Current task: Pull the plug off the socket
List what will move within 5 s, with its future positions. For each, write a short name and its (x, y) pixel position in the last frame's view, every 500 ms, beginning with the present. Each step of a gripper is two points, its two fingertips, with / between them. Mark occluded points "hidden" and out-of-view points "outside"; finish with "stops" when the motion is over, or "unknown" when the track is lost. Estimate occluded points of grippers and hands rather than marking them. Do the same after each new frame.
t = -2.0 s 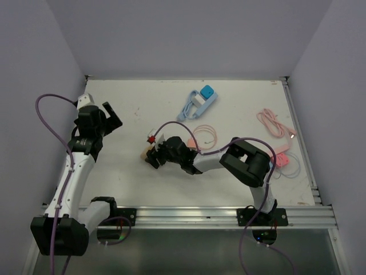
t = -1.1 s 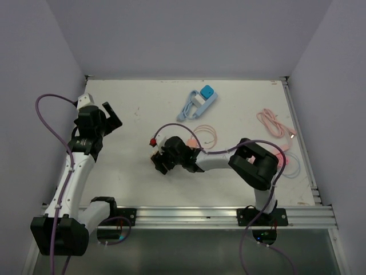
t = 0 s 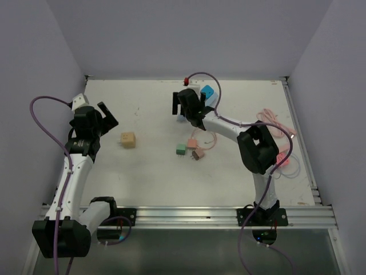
light blue power strip: (205, 105) (207, 106) (216, 107) (232, 114) (214, 130) (210, 130) (210, 127) (207, 125) stops
white charger plug: hidden hidden (208, 104) (224, 112) (206, 132) (202, 135) (202, 132) (199, 130) (197, 130) (195, 132) (192, 133)
blue square adapter: (207, 91) hidden (213, 91) (228, 101) (205, 119) (199, 120) (198, 117) (195, 115) stops
green plug: (181, 150) (181, 150) (181, 150) (178, 150) (166, 154) (160, 156) stops
salmon charger with cable: (192, 143) (192, 143) (192, 143) (190, 145) (177, 153) (172, 156) stops
pinkish brown plug: (198, 154) (198, 154) (198, 154) (196, 157) (183, 174) (176, 185) stops
robot's left gripper: (95, 128)/(113, 117) (97, 129)/(115, 119) (99, 129)/(117, 119) (103, 128)/(120, 119) (111, 126)/(128, 119) (137, 129)/(153, 125) (170, 135)/(186, 132) (185, 132)/(200, 130) (188, 132)/(202, 129) (191, 132)/(200, 129) (187, 134)/(195, 130)
robot's right gripper: (177, 107)/(195, 107) (195, 108)/(209, 112) (211, 112)/(215, 114) (231, 121)/(236, 122) (214, 141)/(219, 141) (208, 143)/(212, 142) (207, 142)/(212, 142) (203, 141)/(208, 141) (202, 141)/(206, 140) stops

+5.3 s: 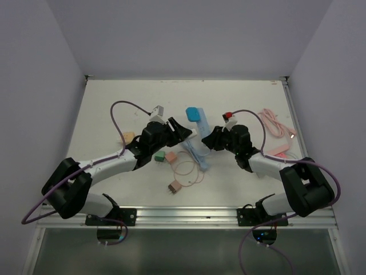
light blue power strip: (205, 124) (212, 124) (216, 125) (214, 125) (212, 126) (206, 127) (198, 128) (197, 128) (194, 129) (211, 123) (216, 123)
white charger plug: (190, 134) hidden hidden hidden hidden (164, 141) (164, 141) (164, 141) (164, 141) (164, 141) hidden
blue square adapter: (193, 114) (202, 113) (207, 113) (204, 114) (202, 115) (194, 117) (186, 119) (184, 119) (181, 121) (175, 124) (172, 137)
robot's left gripper: (183, 135)/(191, 131) (175, 138)/(184, 135) (161, 143)/(171, 140) (158, 135)/(169, 134) (155, 134)/(172, 131) (167, 123)/(183, 120) (178, 123)/(191, 118) (185, 120)/(188, 119) (183, 123)/(185, 122) (178, 124)/(179, 123) (174, 138)/(176, 137)
robot's right gripper: (203, 139)/(207, 139) (214, 137)/(218, 138) (212, 138)/(217, 138) (211, 139)/(215, 139) (210, 140)/(214, 140) (205, 141)/(209, 141) (198, 143)/(202, 142) (197, 143)/(201, 141) (196, 144)/(199, 142) (210, 136)/(215, 136) (214, 137)/(218, 137)

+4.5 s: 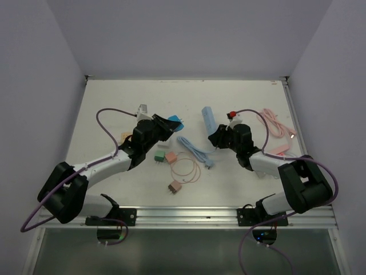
light blue power strip: (210, 123) (216, 123) (216, 123) (214, 121) (209, 100) (202, 87) (197, 94) stops
blue square adapter: (176, 123) (172, 136) (170, 147) (176, 148) (180, 147) stops
robot's left gripper: (178, 125)/(179, 123) (174, 137)/(176, 135) (168, 150)/(172, 148) (158, 148)/(174, 141) (123, 115)/(141, 108) (113, 124)/(133, 118) (110, 124)/(130, 117) (108, 124)/(128, 117) stops
robot's right gripper: (209, 137)/(213, 137) (214, 137)/(218, 137) (213, 137)/(218, 137) (212, 137)/(217, 137) (207, 109)/(212, 110) (200, 90)/(205, 90) (194, 106)/(200, 106) (198, 109)/(215, 109) (245, 114)/(263, 123) (267, 140)/(282, 153) (261, 141)/(274, 152)

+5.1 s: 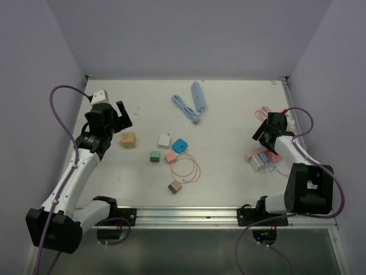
pink power strip: (264, 149) (232, 138) (228, 137) (228, 137) (228, 137) (228, 137) (225, 137) (216, 143) (208, 147) stops
pink square adapter: (274, 155) (241, 144) (237, 144) (237, 144) (237, 144) (237, 144) (235, 142) (226, 142) (219, 145) stops
light blue charger with cable: (264, 158) (229, 147) (225, 146) (224, 146) (224, 146) (224, 146) (224, 147) (221, 151) (215, 155) stops
white block charger: (256, 163) (222, 151) (217, 150) (217, 150) (217, 150) (217, 150) (217, 152) (218, 159) (213, 164) stops
robot's left gripper: (107, 124)/(127, 117) (107, 125)/(127, 118) (110, 125)/(129, 119) (128, 124)/(146, 122) (173, 121)/(189, 129) (172, 135)/(188, 144) (163, 142)/(179, 150) (164, 143)/(181, 150) (168, 146)/(185, 149) (185, 130)/(203, 130) (206, 125)/(220, 128)
robot's right gripper: (257, 139)/(271, 148) (222, 137)/(237, 138) (226, 130)/(242, 131) (241, 134)/(256, 140) (239, 133)/(252, 141) (236, 132)/(250, 141) (232, 127)/(240, 132) (216, 129)/(223, 130) (203, 135)/(217, 134) (220, 118)/(240, 120) (236, 121)/(254, 129)

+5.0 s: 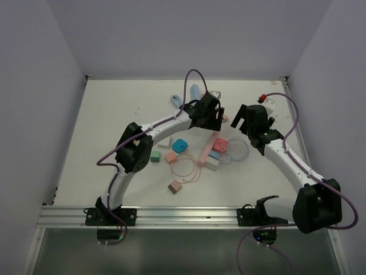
light blue power strip: (196, 99) (196, 99) (195, 99) (195, 100) (195, 100) (194, 101) (192, 102) (188, 103) (188, 103) (188, 103) (184, 103)
pink power strip: (209, 147) (209, 147) (200, 146) (197, 145) (196, 142) (193, 129) (180, 117) (177, 121) (178, 121) (181, 121) (164, 115)
pink square adapter: (220, 145) (220, 145) (211, 144) (208, 144) (207, 141) (204, 127) (190, 114) (187, 119) (187, 119) (189, 119) (200, 129)
light blue charger with cable: (214, 155) (214, 155) (205, 154) (201, 154) (200, 151) (199, 138) (187, 125) (184, 131) (185, 131) (187, 131) (170, 122)
white block charger: (212, 163) (212, 163) (203, 163) (197, 162) (198, 158) (199, 145) (188, 132) (184, 137) (185, 137) (187, 137) (168, 130)
robot's left gripper: (206, 126)/(220, 129) (208, 132)/(219, 134) (200, 134)/(208, 135) (199, 132)/(210, 133) (203, 132)/(209, 133) (201, 122)/(206, 123) (179, 98)/(184, 99) (176, 104)/(182, 106) (177, 106)/(182, 107) (179, 102)/(184, 104) (165, 96)/(170, 98)
robot's right gripper: (237, 121)/(255, 129) (238, 123)/(256, 132) (235, 122)/(253, 131) (233, 123)/(250, 131) (230, 124)/(247, 131) (221, 120)/(237, 125) (203, 118)/(214, 115) (188, 127)/(197, 120) (183, 125)/(186, 123) (188, 123)/(190, 121) (199, 129)/(201, 127)

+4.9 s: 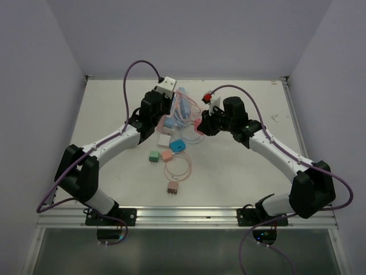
pink power strip: (164, 116) (165, 113) (167, 114) (170, 116) (172, 117) (172, 119) (172, 122) (174, 125) (174, 125) (175, 125) (178, 119)
pink square adapter: (200, 126) (201, 150) (200, 159) stops
light blue charger with cable: (169, 123) (172, 120) (174, 121) (178, 123) (179, 125) (180, 127) (180, 130) (181, 133) (181, 133) (181, 133) (185, 128)
white block charger: (168, 130) (171, 127) (174, 128) (177, 130) (179, 132) (180, 134) (180, 138) (182, 141) (182, 141) (182, 141) (186, 135)
robot's left gripper: (165, 96)/(170, 98) (165, 92)/(171, 94) (167, 93)/(172, 95) (169, 95)/(175, 97) (171, 97)/(177, 99) (171, 99)/(177, 101) (171, 103)/(177, 105) (164, 100)/(181, 104) (168, 113)/(180, 116) (175, 118)/(180, 119) (180, 110)/(185, 112)
robot's right gripper: (198, 128)/(200, 126) (200, 153)/(202, 152) (194, 158)/(203, 156) (192, 132)/(204, 126) (180, 124)/(190, 116) (179, 131)/(184, 126) (180, 133)/(184, 128) (181, 136)/(186, 132) (181, 136)/(186, 132) (181, 136)/(186, 132) (185, 132)/(190, 127)

